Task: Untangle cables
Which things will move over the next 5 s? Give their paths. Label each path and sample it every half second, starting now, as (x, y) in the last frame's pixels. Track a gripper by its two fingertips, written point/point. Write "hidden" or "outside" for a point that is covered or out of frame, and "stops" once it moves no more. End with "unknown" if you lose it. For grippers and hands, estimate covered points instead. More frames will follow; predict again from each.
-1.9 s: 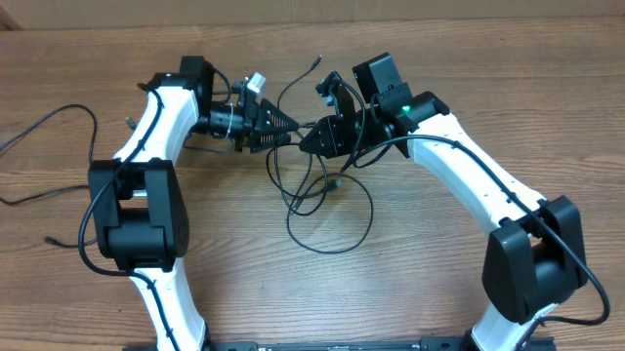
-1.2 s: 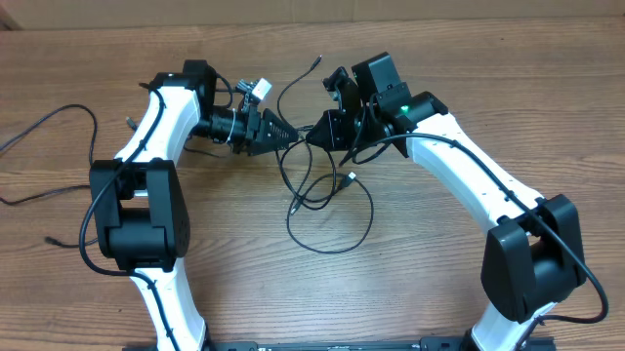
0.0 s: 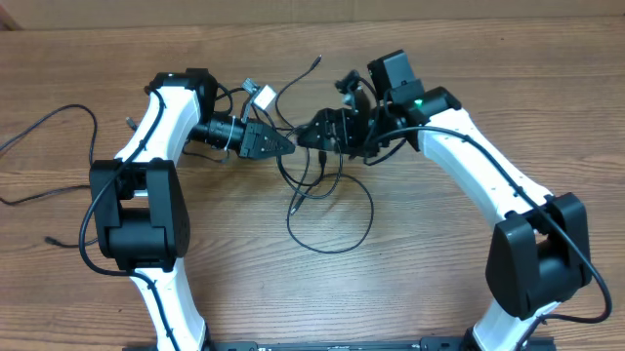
short black cable: (304, 163) (278, 98) (225, 74) (146, 101) (127, 135) (132, 146) (133, 147) (125, 149) stops
long thin black cable: (319, 172) (319, 172) (319, 172) (319, 172) (319, 172) (319, 172) (320, 171) (322, 168) (328, 166) (334, 163) (338, 162)
robot's left gripper: (295, 148)/(295, 148) (265, 88)/(265, 88) (206, 60)/(206, 60) (117, 90)/(118, 89) (109, 151)/(124, 121) (117, 151)/(141, 114) (143, 120)/(187, 100) (231, 105)/(275, 109) (270, 110)/(310, 116) (270, 62)/(312, 67) (274, 87)/(312, 94)
robot's right gripper: (302, 142)/(333, 148) (336, 144)/(372, 153) (330, 180)/(364, 187) (327, 184)/(360, 191) (327, 183)/(360, 190) (327, 183)/(360, 190) (327, 182)/(361, 188) (332, 176)/(366, 188) (363, 145)/(388, 167) (355, 187)/(384, 210) (415, 165)/(436, 198)

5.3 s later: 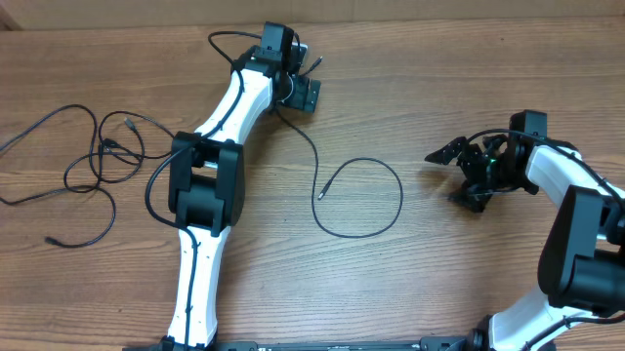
long thin black cable: (339, 163) (342, 166) (343, 166) (343, 166) (343, 166) (343, 166) (343, 166) (333, 156) (329, 152) (322, 142) (323, 106)
robot's left gripper: (279, 97)/(316, 104) (298, 130)/(332, 138) (315, 155)/(347, 169) (321, 164)/(351, 180) (322, 168)/(348, 183) (323, 164)/(350, 179) (328, 167)/(344, 175) (319, 159)/(322, 160) (316, 158)/(316, 158) (311, 138)/(311, 138) (307, 83)/(307, 83)
robot's right gripper: (429, 161)/(450, 194) (433, 155)/(456, 187) (435, 152)/(458, 183) stops

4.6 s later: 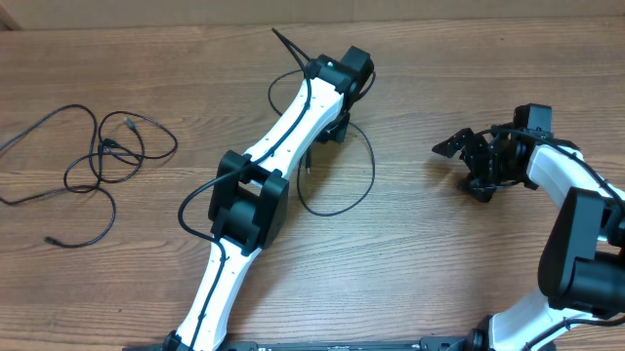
long thin black cable: (320, 139) (324, 98) (252, 47) (166, 69) (160, 84) (167, 92) (174, 100) stops
robot's left gripper: (312, 135)/(312, 135) (294, 62)/(294, 62) (139, 52)/(139, 52) (51, 87)/(51, 86) (47, 115)/(48, 112) (49, 151)/(74, 109) stops
robot's right gripper: (435, 152)/(458, 183) (435, 152)/(458, 183) (435, 152)/(458, 183) (435, 152)/(458, 183) (435, 152)/(458, 183) (435, 152)/(458, 183) (435, 152)/(458, 183) (435, 152)/(458, 183) (435, 152)/(458, 183) (435, 152)/(459, 182) (459, 124)/(487, 153)

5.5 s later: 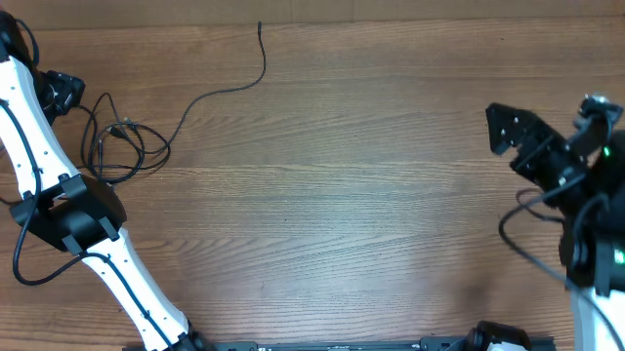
robot's right gripper: (490, 113)/(524, 135) (499, 170)/(539, 179) (479, 204)/(536, 184) (487, 227)/(566, 197) (466, 207)/(536, 187) (466, 191)/(523, 181) (466, 188)/(515, 187) (457, 194)/(503, 197) stops

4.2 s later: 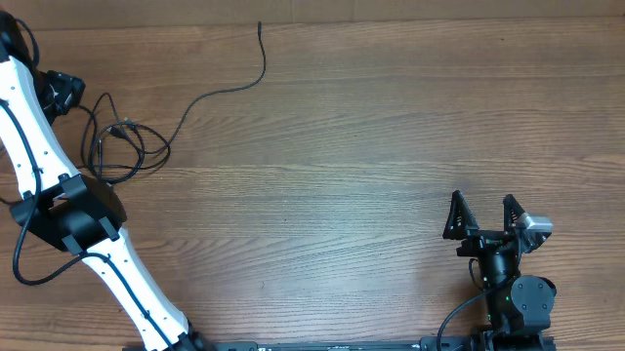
robot's left gripper: (52, 150)/(76, 108) (52, 150)/(76, 108) (21, 121)/(42, 72) outside outside (81, 195)/(123, 139) (140, 283)/(188, 242) (164, 309)/(208, 271) (181, 177)/(223, 158) (193, 171)/(238, 167) (197, 199)/(240, 196)

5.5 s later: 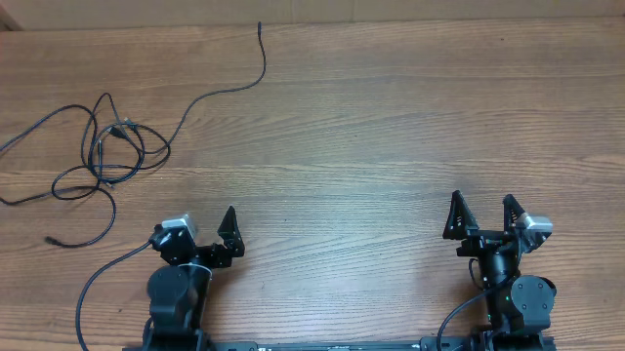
robot's left gripper: (184, 215)/(229, 209) (175, 207)/(227, 207) stops

